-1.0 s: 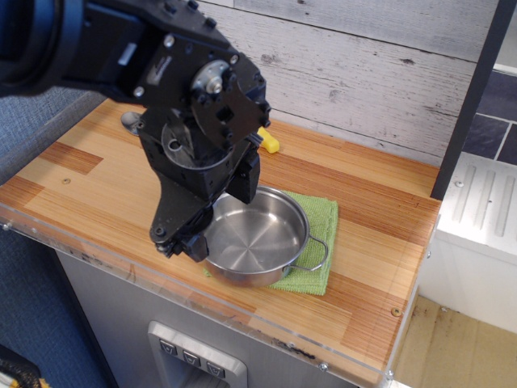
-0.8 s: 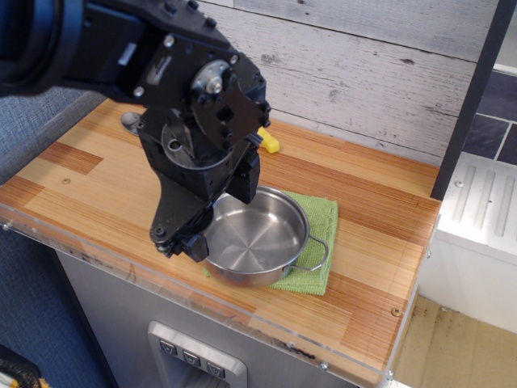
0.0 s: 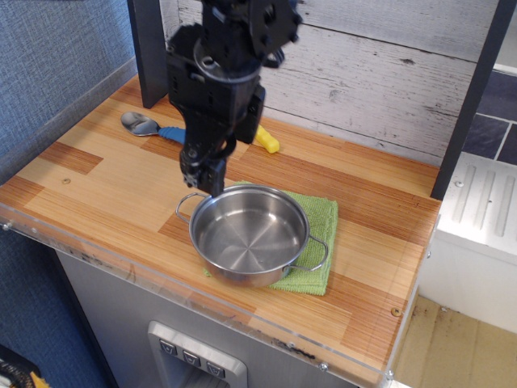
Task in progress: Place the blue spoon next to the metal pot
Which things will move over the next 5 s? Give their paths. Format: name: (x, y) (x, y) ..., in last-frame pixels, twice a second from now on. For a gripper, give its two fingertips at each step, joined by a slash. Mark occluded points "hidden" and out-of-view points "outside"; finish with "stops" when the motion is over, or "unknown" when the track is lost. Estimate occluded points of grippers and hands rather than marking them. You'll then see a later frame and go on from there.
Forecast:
spoon with blue handle: (174, 136) (174, 136) (174, 136) (174, 136) (174, 136) (173, 137) (170, 137) (138, 144) (115, 160) (104, 177) (104, 189)
black robot gripper: (215, 193)/(248, 141) (191, 174)/(218, 128) (187, 173)/(212, 133) (186, 169)/(209, 135) (186, 164)/(206, 136) (187, 157)/(202, 136) (184, 157)/(201, 136) (153, 168)/(173, 145) (132, 185)/(153, 162) (118, 202)/(139, 180) (114, 214)/(137, 190)

